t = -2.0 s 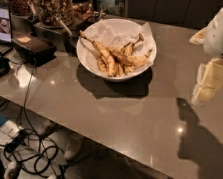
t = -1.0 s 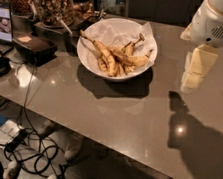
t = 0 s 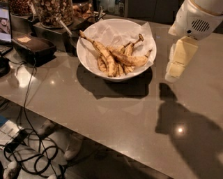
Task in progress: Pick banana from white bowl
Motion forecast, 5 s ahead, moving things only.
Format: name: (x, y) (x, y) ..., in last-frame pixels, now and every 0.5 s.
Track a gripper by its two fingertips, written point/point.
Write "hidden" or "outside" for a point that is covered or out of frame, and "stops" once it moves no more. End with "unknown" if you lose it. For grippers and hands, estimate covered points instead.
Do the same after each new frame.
robot gripper: (171, 80)/(170, 70) (156, 72)/(155, 62) (145, 65)/(145, 55) (138, 60)/(138, 51) (136, 59)/(136, 50) (136, 61)/(136, 52) (134, 62)/(135, 52) (134, 61)/(135, 52) (134, 61)/(134, 52) (133, 61)/(133, 52) (132, 62)/(132, 53)

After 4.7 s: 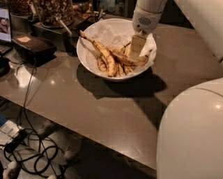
brown-spotted banana: (129, 59) (129, 59) (129, 59) (129, 59) (129, 59) (130, 59) (130, 59) (132, 55) (132, 51) (130, 49) (128, 47)
robot gripper: (132, 60)/(133, 52) (132, 62)/(132, 53) (132, 64)/(132, 55) (132, 65)/(132, 56) (132, 67)/(133, 58) (132, 67)/(133, 59) (133, 66)/(133, 58) (135, 62)/(135, 55) (136, 58)/(136, 50) (135, 56)/(134, 48) (134, 55)/(133, 47)

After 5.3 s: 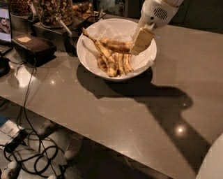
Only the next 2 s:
brown-spotted banana: (127, 46) (123, 52) (120, 55) (115, 56) (105, 59)
robot gripper: (133, 54)/(132, 46) (132, 61)/(130, 51) (129, 63)/(127, 53) (123, 65)/(122, 54) (112, 69)/(112, 58)

